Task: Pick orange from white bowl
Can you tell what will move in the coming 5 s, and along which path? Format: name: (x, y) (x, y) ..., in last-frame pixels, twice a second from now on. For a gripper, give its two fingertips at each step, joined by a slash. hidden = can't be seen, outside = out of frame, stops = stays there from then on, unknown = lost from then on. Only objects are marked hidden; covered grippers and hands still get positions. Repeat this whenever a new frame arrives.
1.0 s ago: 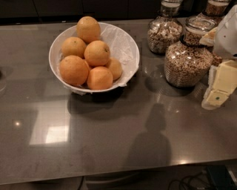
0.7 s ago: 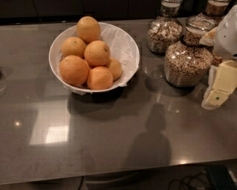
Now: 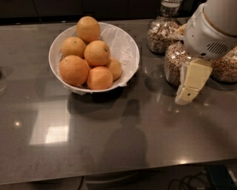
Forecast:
robot gripper with cream fingers: (180, 102)/(171, 36) (175, 101)/(168, 36) (162, 98)/(163, 36) (143, 90)/(146, 31) (136, 87)/(141, 29) (128, 83)/(134, 27) (106, 76)/(118, 24) (103, 75)/(116, 24) (100, 75)/(113, 23) (96, 73)/(108, 28) (94, 71)/(106, 31)

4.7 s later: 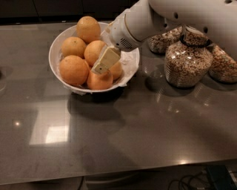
robot gripper with cream fingers: (94, 72)/(106, 30) (94, 70)/(106, 31) (94, 65)/(103, 34) (93, 60)/(100, 37) (92, 62)/(100, 36) (91, 62)/(99, 37) (90, 63)/(98, 39) (90, 64)/(98, 40) (89, 64)/(96, 41) (87, 63)/(95, 42) (87, 62)/(94, 43)

